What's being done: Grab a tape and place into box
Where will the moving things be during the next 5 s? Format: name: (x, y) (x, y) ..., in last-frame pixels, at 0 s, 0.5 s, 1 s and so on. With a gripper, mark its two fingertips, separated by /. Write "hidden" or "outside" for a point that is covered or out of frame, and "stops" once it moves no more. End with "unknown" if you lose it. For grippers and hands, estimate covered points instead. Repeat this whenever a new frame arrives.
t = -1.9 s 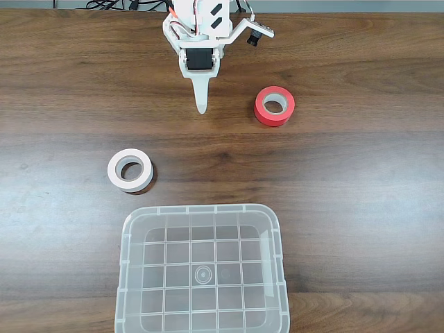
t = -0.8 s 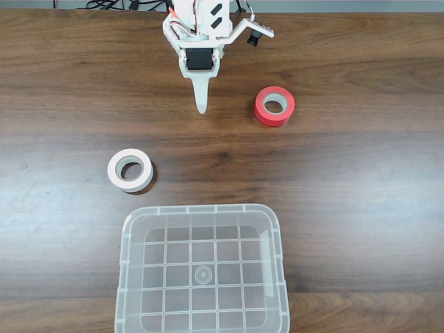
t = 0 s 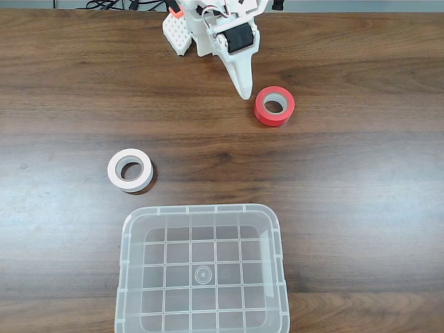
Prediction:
red tape roll: (274, 106) (274, 106) (274, 106) (274, 106) (274, 106) (272, 106) (271, 105) (267, 105) (257, 105) (231, 174) (205, 243)
gripper: (246, 101)/(246, 101) (250, 92)/(250, 93) (262, 96)/(263, 96) (278, 101)/(278, 101) (277, 108)/(295, 118) (271, 112)/(290, 124) (274, 114)/(278, 117) (280, 114)/(284, 117) (271, 119)/(275, 121) (219, 174)/(222, 177) (213, 259)/(216, 264)

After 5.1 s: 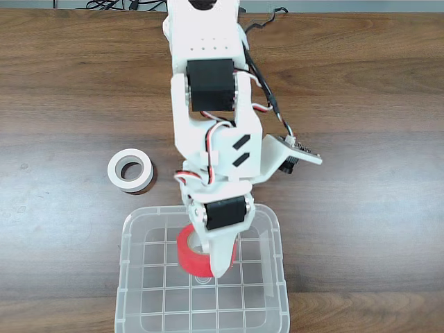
red tape roll: (206, 250) (205, 266) (205, 294) stops
gripper: (213, 267)/(216, 272) (212, 279)/(216, 287) (210, 275)/(218, 293) (209, 250)/(216, 268) (226, 157)/(226, 157) (217, 57)/(217, 57) (211, 84)/(211, 84) (209, 111)/(209, 111) (199, 111)/(199, 111) stops

